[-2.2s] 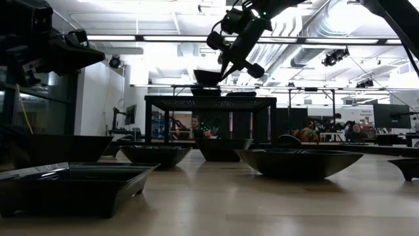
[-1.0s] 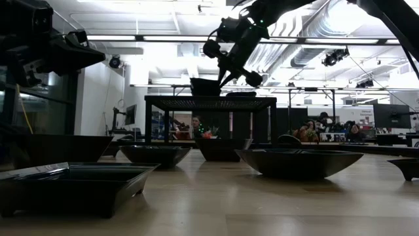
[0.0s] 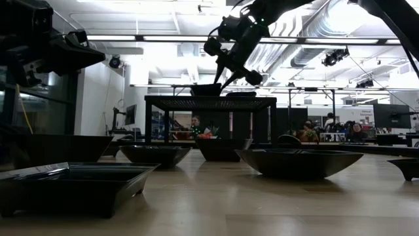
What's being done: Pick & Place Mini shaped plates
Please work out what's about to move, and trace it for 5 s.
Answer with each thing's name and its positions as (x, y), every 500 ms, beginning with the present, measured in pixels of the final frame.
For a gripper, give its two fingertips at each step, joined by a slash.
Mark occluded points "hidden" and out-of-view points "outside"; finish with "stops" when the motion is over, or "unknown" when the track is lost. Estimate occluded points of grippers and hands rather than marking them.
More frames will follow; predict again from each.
robot's right gripper: (214, 85)/(219, 89) (218, 76)/(224, 81) (224, 55)/(229, 60) (237, 30)/(241, 37) (247, 7)/(247, 16) (249, 46)/(247, 54) (239, 96)/(240, 97) (234, 125)/(234, 123) (230, 135)/(231, 132) (221, 142)/(224, 139) (221, 144)/(223, 141)

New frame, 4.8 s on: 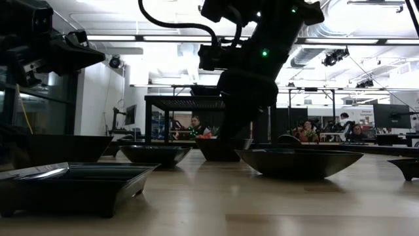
black square mini bowl: (224, 149) (224, 149) (225, 145) (225, 121) (226, 98) (234, 61) (246, 15) (235, 19) (224, 23) (213, 33) (205, 52)
robot's right gripper: (221, 143)/(223, 140) (222, 151)/(223, 147) (222, 150)/(222, 149) (224, 140)/(224, 140) (228, 102)/(228, 102) (233, 51)/(233, 51) (251, 5)/(251, 5) (256, 2)/(256, 2) (234, 12)/(234, 12) (214, 27)/(214, 27) (207, 51)/(207, 51)

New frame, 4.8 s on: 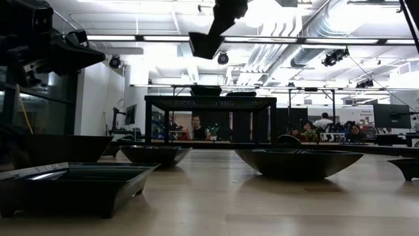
black square mini bowl: (206, 45) (204, 62) (204, 71) (204, 78) (204, 84) (204, 87) (205, 90) stops
robot's right gripper: (208, 42)/(208, 42) (206, 60)/(206, 60) (208, 72)/(208, 72) (207, 77)/(207, 77) (207, 82)/(207, 82) (207, 85)/(207, 85) (208, 85)/(207, 84) (209, 76)/(208, 75) (214, 57)/(215, 59) (241, 40)/(239, 47) (258, 21)/(254, 32)

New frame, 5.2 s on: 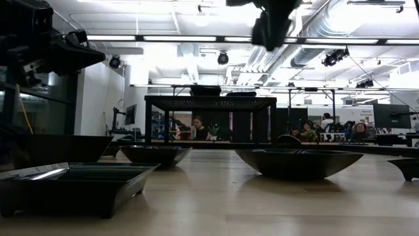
black oval mini dish: (299, 163) (299, 163) (299, 163) (299, 163) (299, 163) (299, 163) (299, 161) (296, 157) (278, 137) (245, 77) (235, 54)
robot's right gripper: (275, 38)/(272, 50) (328, 74)/(330, 87) (355, 63)/(340, 79) (354, 113)/(328, 117) (374, 140)/(342, 137) (368, 169)/(339, 161) (356, 168)/(341, 163) (353, 168)/(350, 167) (328, 140)/(327, 140) (262, 70)/(262, 70) (245, 52)/(245, 52)

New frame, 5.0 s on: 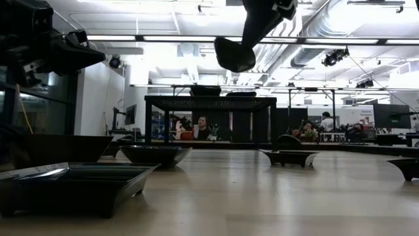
black oval mini dish: (234, 55) (245, 42) (245, 55) (244, 69) (241, 84) (240, 91) (240, 94) stops
robot's right gripper: (245, 52)/(245, 52) (254, 38)/(254, 38) (266, 46)/(266, 46) (252, 69)/(252, 69) (249, 82)/(249, 82) (248, 91)/(248, 91) (249, 91)/(249, 91) (247, 91)/(248, 90) (246, 79)/(247, 78) (241, 69)/(242, 71) (249, 42)/(245, 48)

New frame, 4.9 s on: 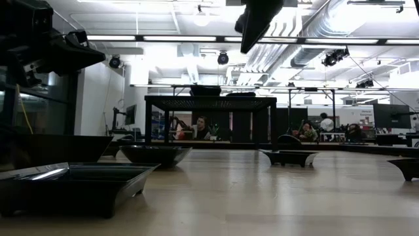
black oval mini dish: (156, 156) (156, 156) (156, 156) (156, 156) (156, 156) (156, 156) (156, 156) (156, 154) (155, 152) (155, 150) (153, 141)
robot's right gripper: (247, 47)/(244, 53) (246, 16)/(238, 27) (210, 54)/(209, 62) (171, 95)/(176, 101) (147, 126)/(155, 127) (154, 136)/(160, 134) (149, 156)/(161, 150) (155, 158)/(165, 152) (158, 162)/(166, 156) (158, 172)/(163, 168) (160, 157)/(161, 156)

